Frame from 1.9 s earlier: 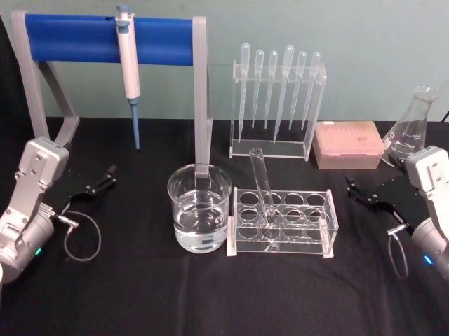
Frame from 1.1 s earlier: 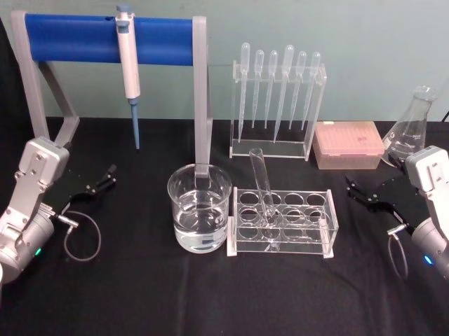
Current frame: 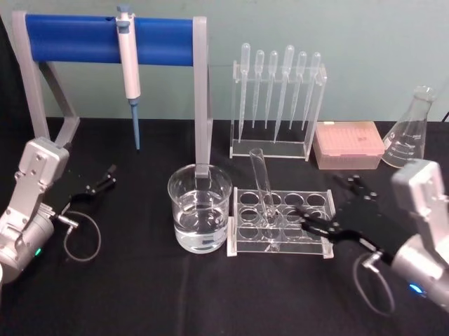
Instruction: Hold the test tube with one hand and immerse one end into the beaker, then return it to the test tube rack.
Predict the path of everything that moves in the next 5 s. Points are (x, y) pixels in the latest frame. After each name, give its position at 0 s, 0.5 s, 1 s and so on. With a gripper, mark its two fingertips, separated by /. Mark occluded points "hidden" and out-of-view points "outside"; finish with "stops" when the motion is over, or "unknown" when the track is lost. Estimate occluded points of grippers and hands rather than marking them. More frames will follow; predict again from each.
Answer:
glass test tube: (266, 200) (266, 200) (266, 200) (268, 192) (272, 170) (277, 150) stops
robot's right gripper: (297, 209)/(333, 179) (250, 196)/(281, 164) (238, 192)/(264, 163) (250, 182)/(263, 169) (257, 160)/(265, 153) (268, 131)/(277, 124) stops

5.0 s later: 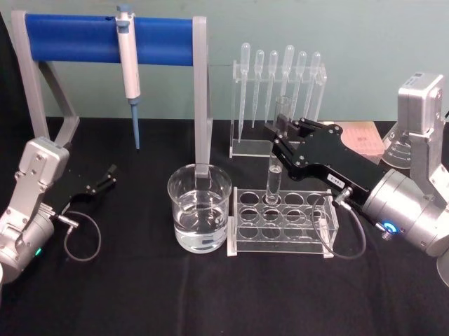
glass test tube: (277, 150) (277, 150) (277, 150) (277, 150) (277, 150) (277, 150) (274, 147) (254, 134) (214, 141) (196, 167) (194, 184)
robot's right gripper: (267, 132)/(276, 125) (267, 132)/(276, 125) (267, 132)/(276, 125) (267, 132)/(276, 125) (267, 132)/(276, 125) (267, 132)/(276, 125) (267, 132)/(276, 125) (237, 109)/(246, 101) (186, 110)/(195, 102) (182, 153)/(189, 146) (182, 169)/(189, 162)

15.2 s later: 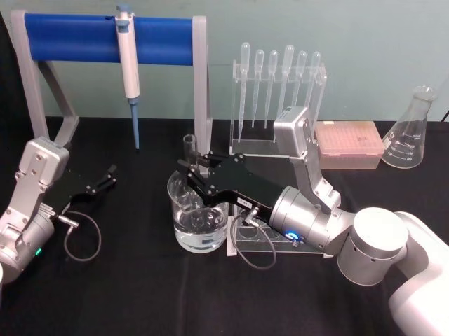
glass test tube: (194, 185) (195, 180) (205, 155) (249, 142) (290, 163) (276, 169) (269, 186) (267, 197) stops
robot's right gripper: (182, 167)/(189, 160) (182, 167)/(189, 160) (188, 131)/(196, 123) (252, 121)/(262, 113) (282, 145)/(291, 138) (266, 150)/(275, 143) (253, 168)/(261, 162) (249, 181)/(262, 169) (279, 215)/(312, 192) (357, 193)/(402, 181) (359, 190)/(405, 179)

